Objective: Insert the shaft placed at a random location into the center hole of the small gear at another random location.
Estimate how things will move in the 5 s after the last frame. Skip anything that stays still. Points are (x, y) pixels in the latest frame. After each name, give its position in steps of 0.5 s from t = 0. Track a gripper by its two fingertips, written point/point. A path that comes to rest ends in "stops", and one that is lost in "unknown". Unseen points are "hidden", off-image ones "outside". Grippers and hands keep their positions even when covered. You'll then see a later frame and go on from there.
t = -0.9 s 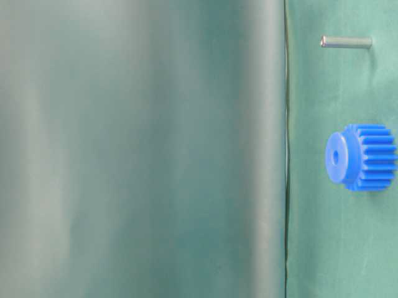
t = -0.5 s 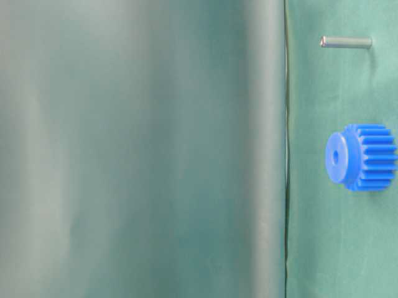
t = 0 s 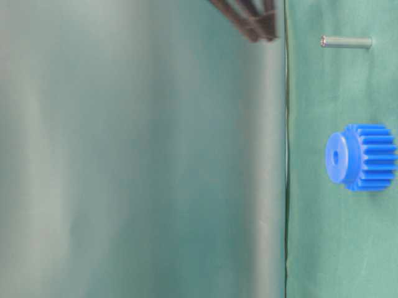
silver metal shaft: (346, 42) (346, 42) (346, 42) (339, 41) (302, 42) (294, 98) (291, 153) (306, 161) (325, 159) (343, 158) (350, 158)
black robot gripper: (271, 39)/(255, 40) (322, 47)/(306, 46) (329, 55)/(315, 54) (318, 54)/(312, 54) (281, 55)/(275, 55) (273, 111)/(267, 110) (270, 168)/(265, 168) (286, 176)/(281, 176) (304, 175)/(300, 174) (325, 174)/(320, 174) (334, 175)/(328, 174)

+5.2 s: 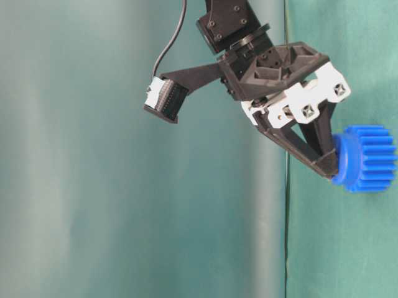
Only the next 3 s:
black robot gripper: (334, 175)/(328, 174) (298, 167)/(289, 165) (261, 160)/(250, 155) (244, 80)/(229, 81) (235, 36)/(221, 44) (234, 30)/(220, 39) (234, 30)/(220, 39)

